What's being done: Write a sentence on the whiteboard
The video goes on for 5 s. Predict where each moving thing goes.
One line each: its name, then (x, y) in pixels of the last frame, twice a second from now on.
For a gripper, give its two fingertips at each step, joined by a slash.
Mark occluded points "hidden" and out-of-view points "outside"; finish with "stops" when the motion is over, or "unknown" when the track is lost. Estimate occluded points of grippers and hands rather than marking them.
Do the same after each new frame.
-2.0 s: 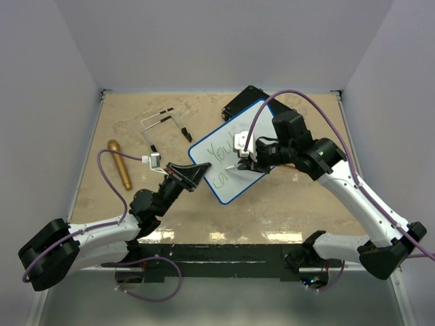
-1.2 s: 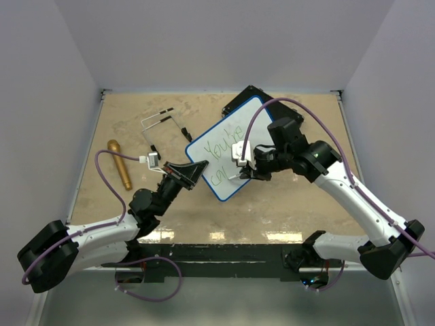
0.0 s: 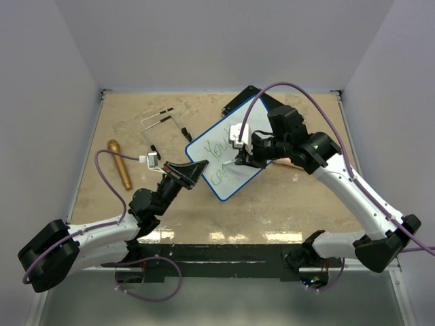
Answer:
robot's right gripper: (236, 160)/(236, 158) (239, 160)/(240, 158) (238, 165)/(238, 163) (242, 161)/(242, 159) (244, 158)/(245, 155) (242, 157)/(242, 155) (240, 163)/(241, 161) (241, 163)/(242, 161) (241, 156)/(241, 154) (240, 155)/(240, 152) (243, 160)/(244, 158)

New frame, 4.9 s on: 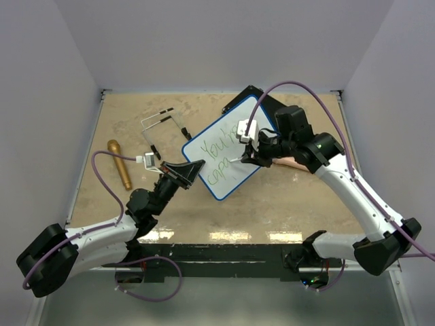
blue-framed whiteboard: (235, 147) (232, 144) (234, 149) (234, 151) (235, 154) (237, 158) (238, 159) (238, 158) (237, 156) (237, 152) (235, 150)
white marker with green ink: (245, 158) (247, 152) (245, 155) (246, 156) (247, 157) (246, 156) (245, 156) (245, 156) (247, 160) (250, 166) (252, 160)
robot's right gripper: (243, 159)/(243, 156) (245, 154)/(246, 152) (244, 156)/(244, 153) (245, 156)/(245, 154) (246, 157)/(246, 155) (244, 157)/(244, 155) (244, 157)/(244, 155) (244, 156)/(244, 154) (245, 160)/(245, 158) (248, 167)/(248, 165) (252, 165)/(252, 163)

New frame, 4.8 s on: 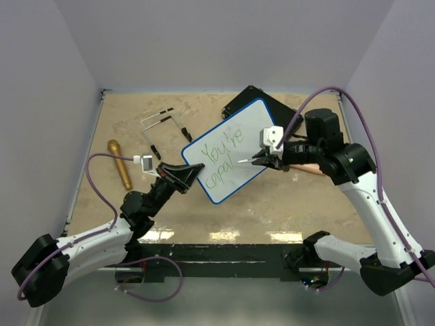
blue-framed whiteboard: (236, 151) (234, 149) (233, 148) (234, 148) (234, 148) (232, 146) (229, 143) (230, 143) (231, 143) (234, 146) (234, 147)
white marker with green ink: (254, 160) (250, 159) (246, 158) (245, 156) (244, 155) (245, 155) (246, 154) (246, 157) (249, 152) stops
robot's right gripper: (252, 161)/(252, 158) (248, 163)/(248, 161) (243, 159)/(244, 156) (243, 155)/(244, 153) (241, 156)/(242, 154) (243, 152)/(243, 150) (244, 155)/(244, 153) (242, 160)/(242, 157) (249, 150)/(250, 148) stops

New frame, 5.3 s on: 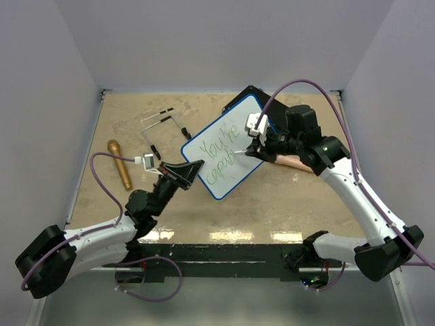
white marker with green ink: (249, 151) (249, 153) (250, 155) (248, 149) (251, 146) (252, 149) (253, 146) (253, 144) (250, 146) (253, 151) (259, 147)
robot's right gripper: (247, 151)/(247, 149) (248, 154)/(248, 152) (248, 156)/(248, 154) (246, 149)/(247, 147) (250, 146)/(251, 144) (250, 150)/(250, 148) (252, 146)/(253, 144) (251, 143)/(252, 141) (248, 146)/(249, 144) (251, 152)/(251, 150) (255, 148)/(255, 145)

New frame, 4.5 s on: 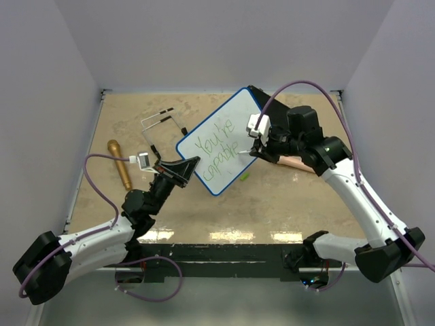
blue-framed whiteboard: (228, 141) (227, 141) (224, 146) (223, 150) (225, 154) (226, 158) (227, 160) stops
white marker with green ink: (253, 151) (260, 147) (265, 149) (264, 152) (263, 153) (263, 155) stops
robot's left gripper: (198, 156)/(198, 156) (195, 156)/(196, 156) (191, 163)/(191, 163) (188, 166)/(188, 166) (190, 169)/(191, 169) (193, 172)/(193, 172) stops
robot's right gripper: (251, 152)/(252, 149) (256, 148)/(257, 145) (265, 149)/(266, 147) (263, 152)/(264, 150) (263, 153)/(263, 151) (263, 154)/(263, 152) stops

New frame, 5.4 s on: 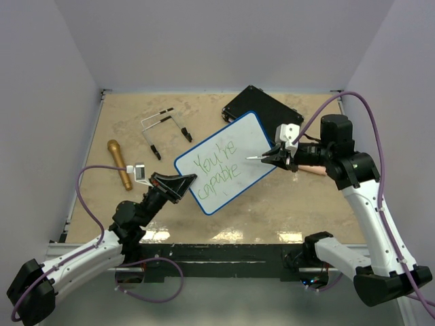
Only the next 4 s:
white marker with green ink: (263, 158) (263, 158) (263, 158) (264, 158) (264, 158) (261, 158) (253, 159) (244, 161) (245, 159)
robot's right gripper: (263, 158)/(263, 155) (263, 158)/(263, 155) (263, 157)/(263, 155) (263, 157)/(264, 155) (263, 157)/(264, 155) (264, 157)/(264, 155) (251, 164)/(251, 161) (242, 162)/(242, 160) (243, 159)/(243, 157)

